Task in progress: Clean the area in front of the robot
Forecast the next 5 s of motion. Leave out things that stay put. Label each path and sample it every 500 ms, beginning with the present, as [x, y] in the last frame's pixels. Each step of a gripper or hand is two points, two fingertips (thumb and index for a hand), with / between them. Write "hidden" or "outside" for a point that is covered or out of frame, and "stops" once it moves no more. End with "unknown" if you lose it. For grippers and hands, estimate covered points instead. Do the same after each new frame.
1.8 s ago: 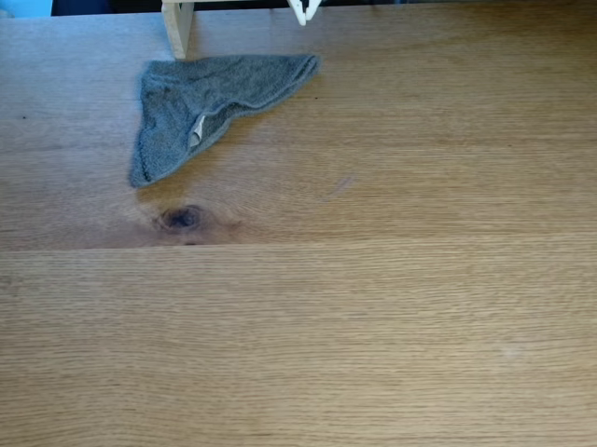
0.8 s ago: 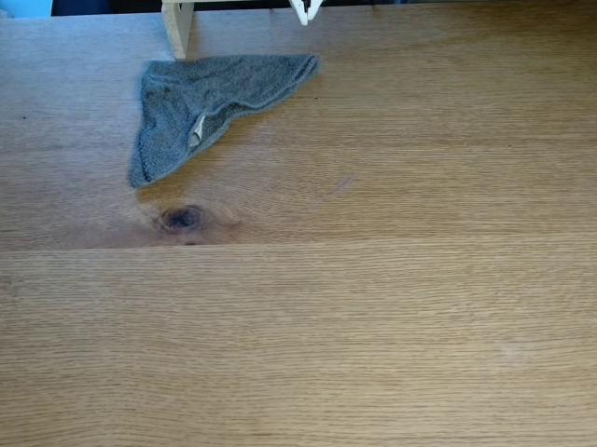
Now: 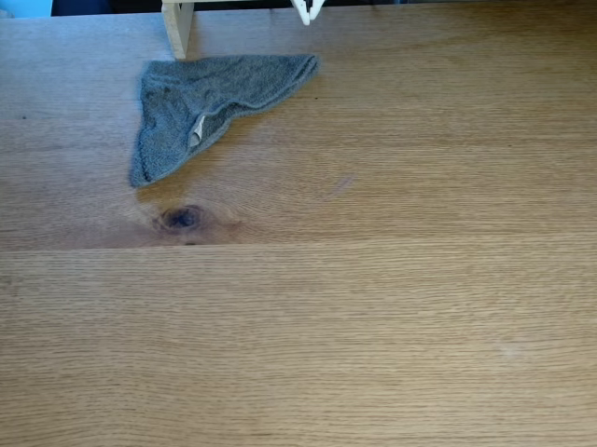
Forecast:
gray cloth: [201, 104] [201, 104] [201, 104] [201, 104] [189, 103] [178, 102] [178, 102] [178, 102] [178, 102] [179, 103] [151, 109]
white robot gripper: [306, 24]/[312, 20] [324, 17]/[342, 14] [273, 52]/[337, 47] [156, 65]/[227, 77] [155, 75]/[195, 82] [154, 86]/[164, 88] [129, 64]/[137, 64] [129, 36]/[135, 33] [136, 48]/[167, 55] [134, 81]/[204, 95] [157, 95]/[206, 99]
human hand: outside outside outside outside outside [524, 8]/[514, 21] outside outside outside [502, 21]/[489, 34] [508, 39]/[493, 53]

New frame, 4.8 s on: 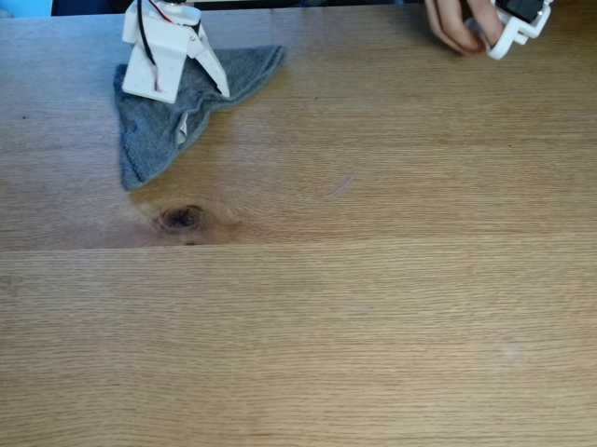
gray cloth: [179, 104] [110, 115] [110, 115] [110, 115] [110, 115] [125, 112] [144, 108] [163, 104] [242, 115] [321, 125] [375, 139]
white robot gripper: [154, 91]/[228, 96] [160, 101]/[173, 102] [106, 72]/[114, 71] [62, 45]/[124, 75] [91, 91]/[181, 110] [115, 101]/[185, 111] [132, 97]/[173, 102] [149, 93]/[160, 93] [227, 100]/[240, 97] [305, 106]/[319, 101] [359, 119]/[374, 112]
human hand: [497, 41]/[481, 50] [523, 37]/[509, 57] outside outside [453, 9]/[441, 34] outside outside outside outside outside outside

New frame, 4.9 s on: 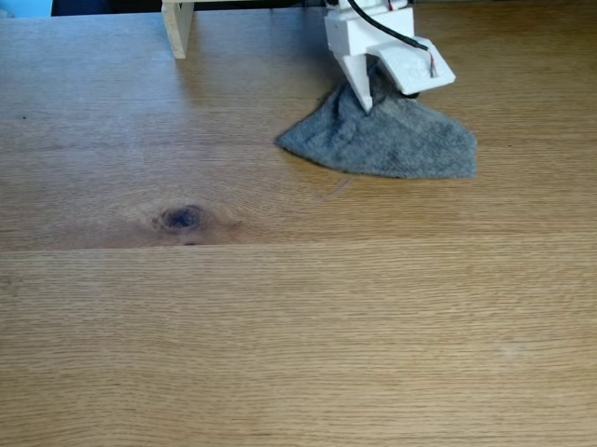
gray cloth: [384, 133] [336, 164] [287, 194] [268, 212] [293, 213] [318, 213] [271, 197] [231, 151] [199, 118] [162, 106] [139, 99]
white robot gripper: [368, 112]/[382, 104] [325, 149]/[339, 145] [282, 187]/[295, 185] [266, 211]/[278, 210] [290, 214]/[303, 211] [314, 217]/[327, 212] [269, 203]/[282, 201] [224, 148]/[236, 148] [185, 107]/[211, 111] [143, 92]/[191, 103] [151, 75]/[203, 86]

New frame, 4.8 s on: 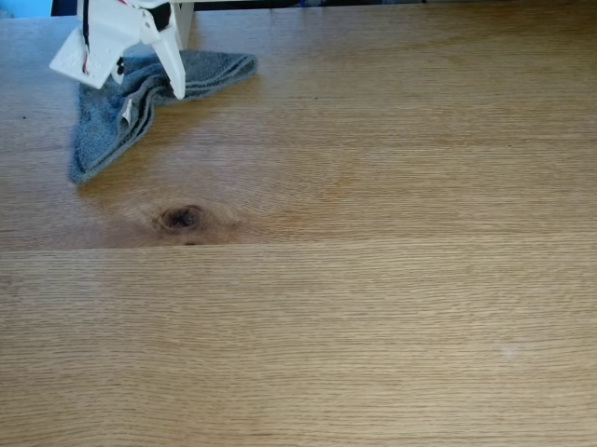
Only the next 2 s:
white robot gripper: [118, 83]/[180, 98] [200, 63]/[237, 68] [282, 42]/[294, 38] [292, 23]/[299, 18] [292, 24]/[298, 19]

